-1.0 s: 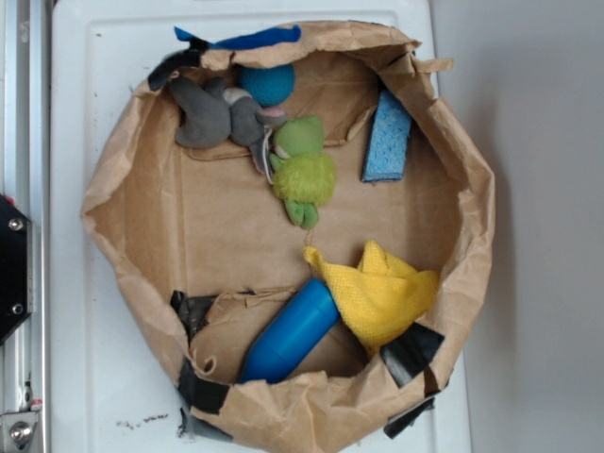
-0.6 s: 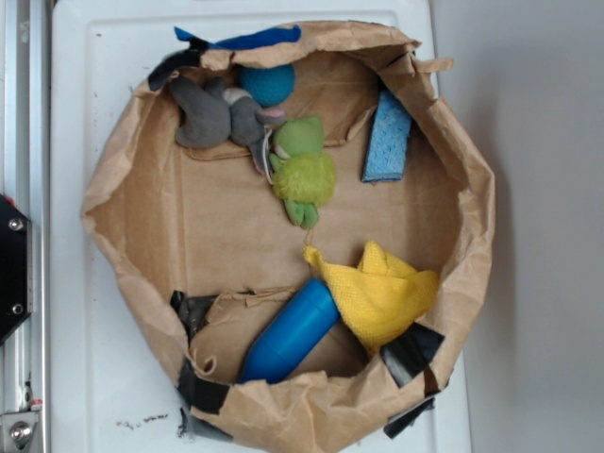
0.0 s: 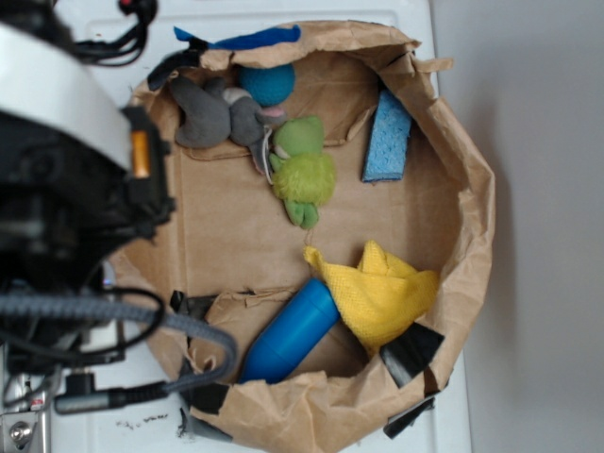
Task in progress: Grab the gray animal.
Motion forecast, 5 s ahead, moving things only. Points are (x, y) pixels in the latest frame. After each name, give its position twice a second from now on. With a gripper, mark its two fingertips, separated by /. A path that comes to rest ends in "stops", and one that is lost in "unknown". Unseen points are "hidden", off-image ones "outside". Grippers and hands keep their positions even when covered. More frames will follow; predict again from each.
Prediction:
black robot gripper: (83, 226)/(99, 137) (183, 211)/(209, 121) (255, 193)/(293, 109) (264, 192)/(302, 107) (265, 192)/(303, 108) (270, 190)/(309, 112) (264, 182)/(303, 109) (242, 166)/(280, 95) (234, 149)/(272, 79) (242, 145)/(277, 76) (251, 148)/(279, 78)

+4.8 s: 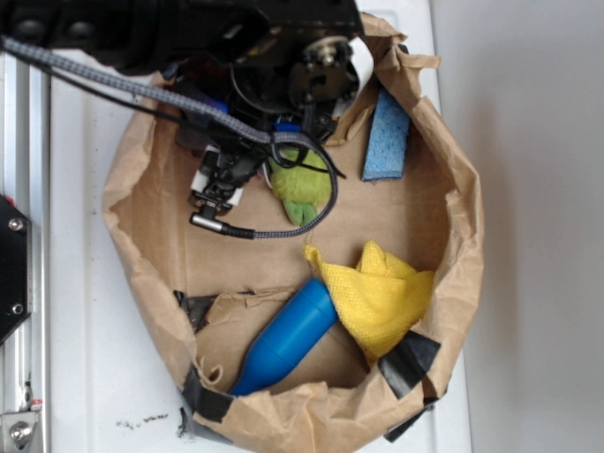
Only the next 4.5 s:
gray plush bunny: (225, 119) (225, 119) (225, 119) (225, 120) (221, 132) (223, 142) (228, 147) (228, 147) (228, 148) (238, 148)
black robot gripper: (247, 149)/(277, 79) (257, 146)/(281, 76) (259, 140)/(279, 73) (244, 142)/(269, 75) (227, 154)/(255, 89) (226, 160)/(251, 107) (237, 161)/(254, 125) (238, 160)/(253, 126) (238, 160)/(254, 126) (250, 159)/(262, 124)

